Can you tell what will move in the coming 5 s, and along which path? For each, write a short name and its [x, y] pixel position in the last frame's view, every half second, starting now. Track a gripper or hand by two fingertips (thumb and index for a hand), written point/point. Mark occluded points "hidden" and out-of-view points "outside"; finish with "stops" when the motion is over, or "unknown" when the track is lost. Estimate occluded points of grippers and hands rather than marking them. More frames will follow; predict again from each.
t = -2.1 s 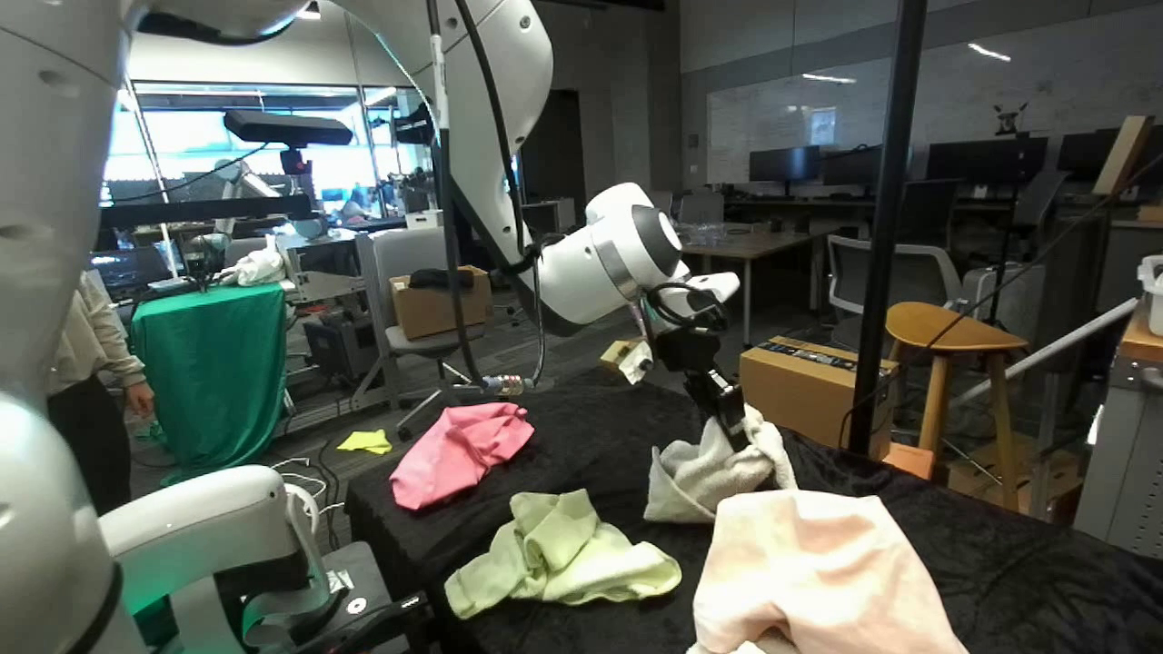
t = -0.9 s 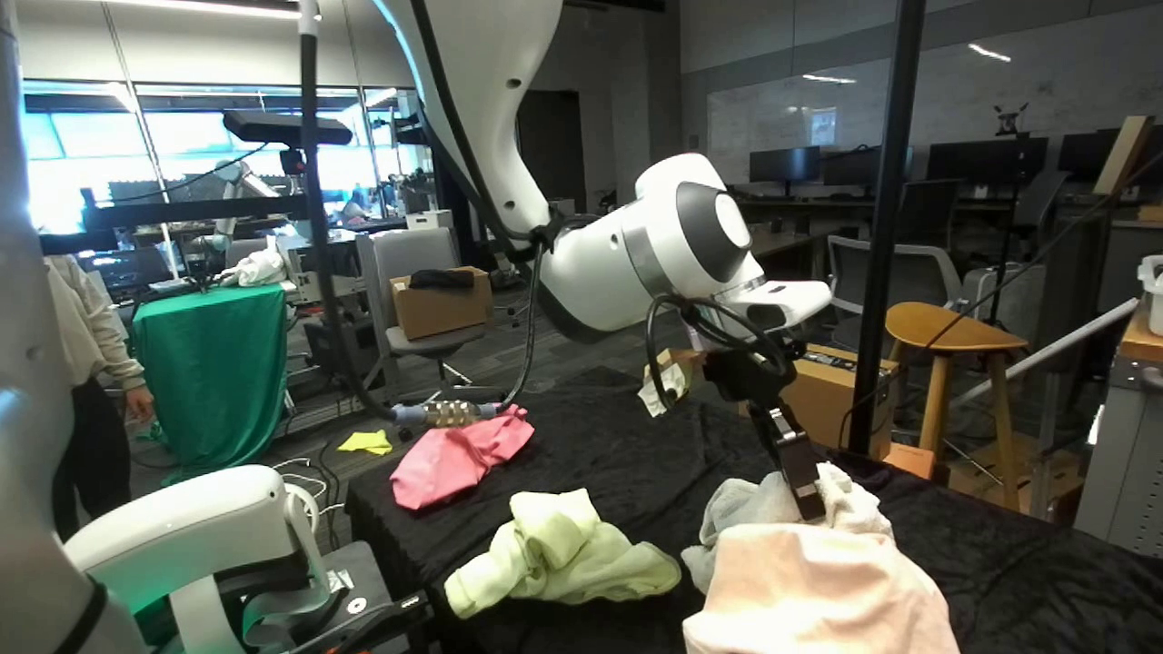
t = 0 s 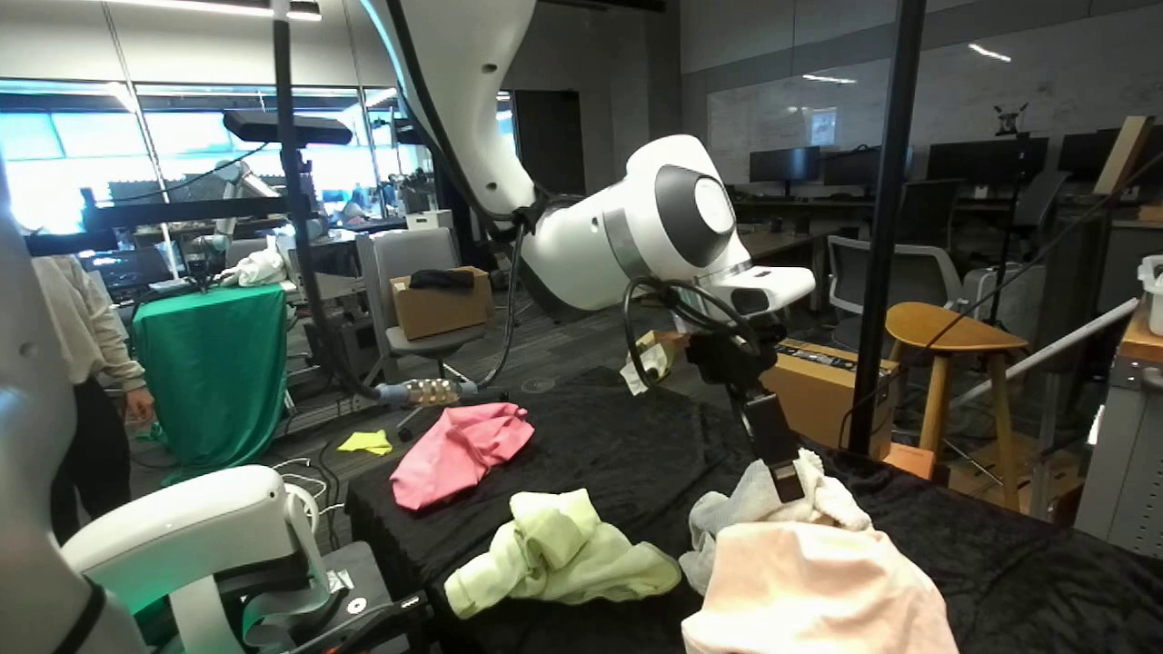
human hand: [129, 412]/[140, 425] [135, 408]/[146, 421] [140, 403]/[149, 417] [128, 399]/[139, 412] [117, 395]/[128, 408] stops
gripper: [795, 496]/[770, 462] [738, 478]/[711, 444] [651, 488]/[627, 452] [584, 499]/[569, 460] [546, 551]/[535, 506] [538, 560]/[527, 509] [532, 547]/[521, 494] [523, 561]/[509, 507] [522, 562]/[507, 510] [528, 551]/[521, 526] [529, 540]/[528, 535]

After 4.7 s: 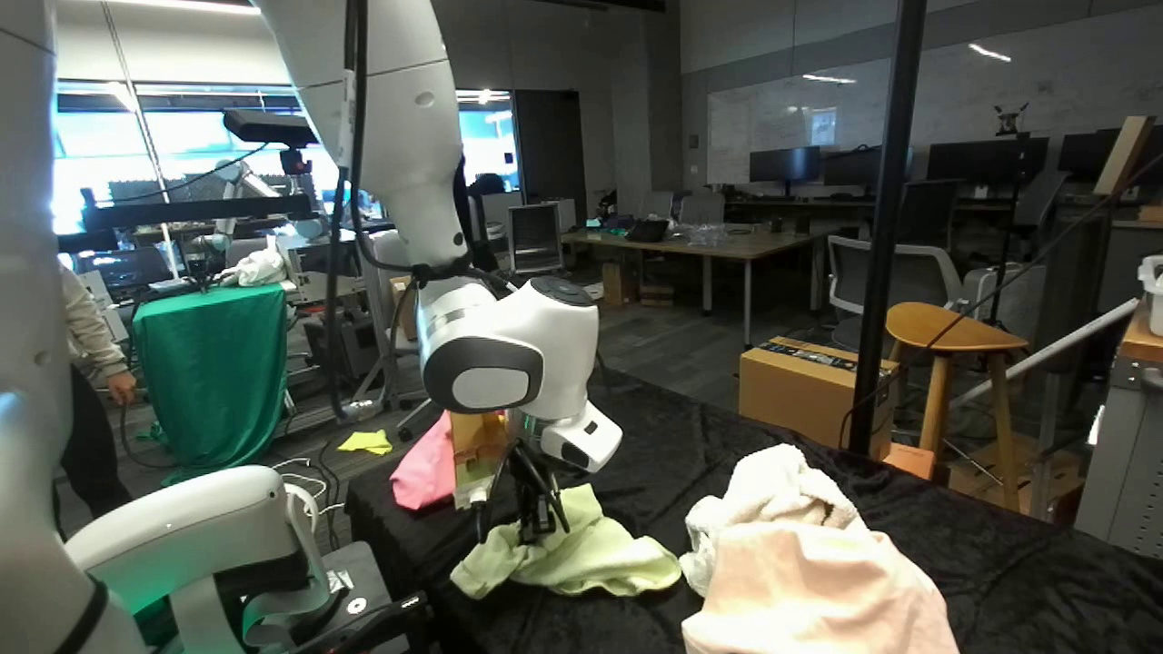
light green cloth: [565, 550] [575, 549] [609, 536] [651, 531] [682, 517] [702, 517] [698, 540] [680, 546] [662, 553] [646, 559] [629, 563]
gripper: [527, 543]/[525, 533] [535, 536]/[534, 530] [591, 506]/[590, 500] [642, 501]/[643, 494] [689, 471]/[690, 464] [719, 474]/[721, 464] [719, 525]/[731, 473] [652, 578]/[668, 503] [619, 606]/[624, 528] [586, 622]/[582, 546] [551, 643]/[545, 568]

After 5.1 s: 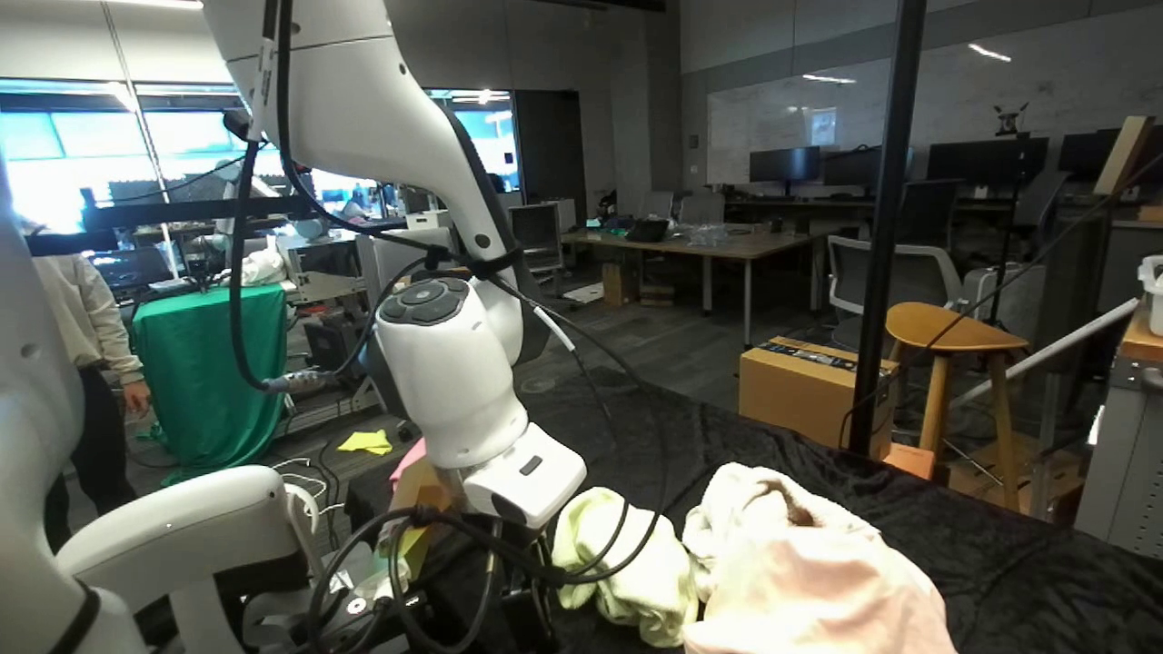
gripper: [549, 644]/[543, 569] [547, 650]/[540, 573] [567, 631]/[555, 556] [605, 566]/[583, 497] [604, 527]/[575, 468] [577, 551]/[546, 497] [551, 563]/[519, 514] [512, 563]/[478, 523] [482, 553]/[453, 519] [521, 428]/[487, 408] [502, 393]/[468, 375]

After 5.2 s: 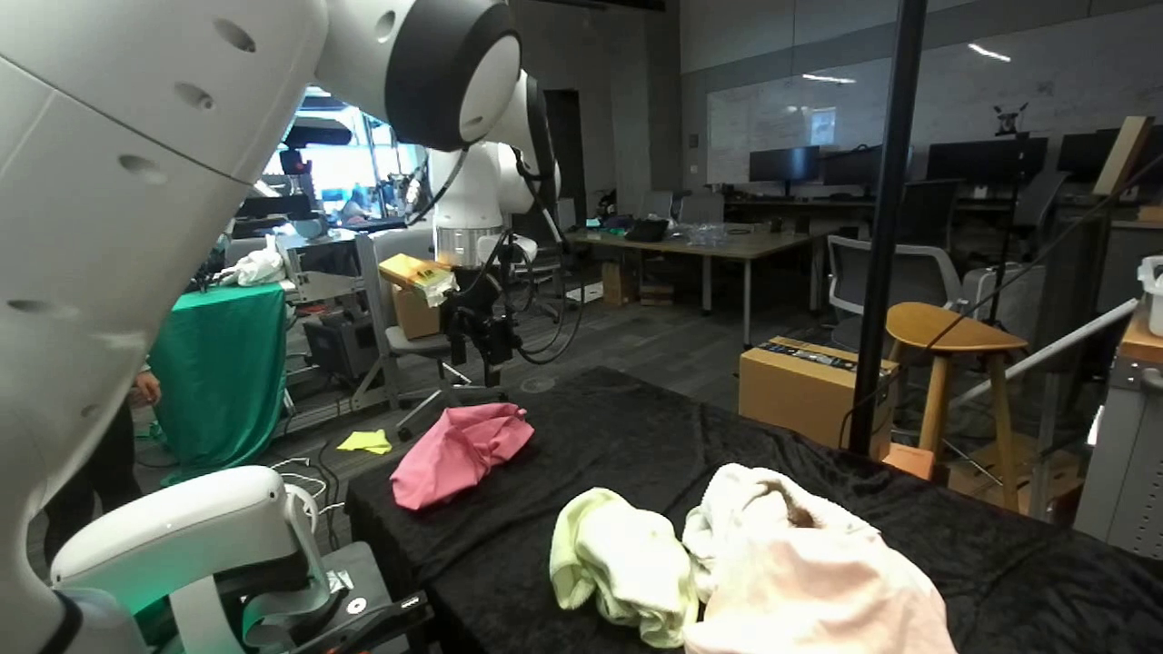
pink cloth: [458, 452] [458, 452] [458, 452] [458, 452] [458, 452] [458, 453] [459, 457] [461, 462] [474, 469] [487, 479] [507, 470]
gripper: [494, 384]/[462, 364] [483, 387]/[454, 365] [471, 414]/[445, 389] [457, 430]/[432, 404] [462, 433]/[434, 409] [471, 444]/[441, 421] [485, 451]/[453, 430] [478, 453]/[461, 443] [488, 468]/[484, 466] [513, 473]/[509, 473] [492, 455]/[487, 454]

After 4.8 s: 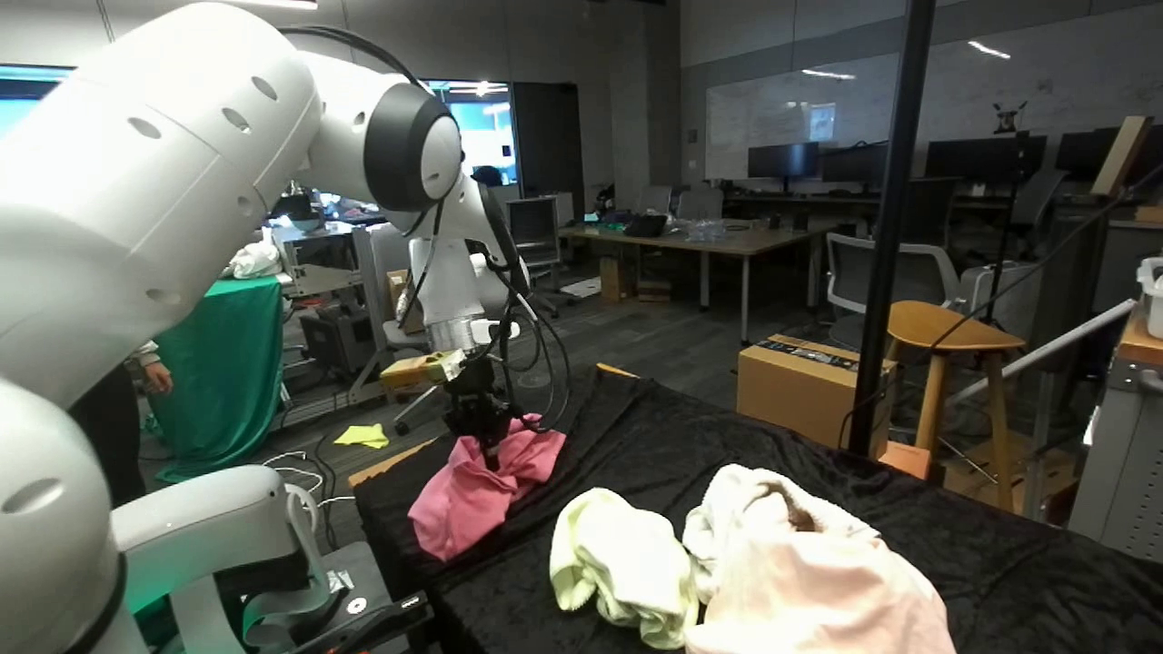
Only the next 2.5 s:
pink cloth: [482, 485] [544, 447] [606, 410] [664, 391] [705, 448] [738, 494]
human hand: [153, 383]/[164, 394] [151, 388]/[162, 400] [149, 394]/[161, 406] [147, 399]/[160, 412] [147, 403]/[158, 417] [147, 407]/[156, 421]
gripper: [496, 470]/[491, 470] [509, 423]/[504, 422] [578, 369]/[573, 368] [683, 359]/[678, 358] [759, 360]/[730, 352] [751, 384]/[698, 365]

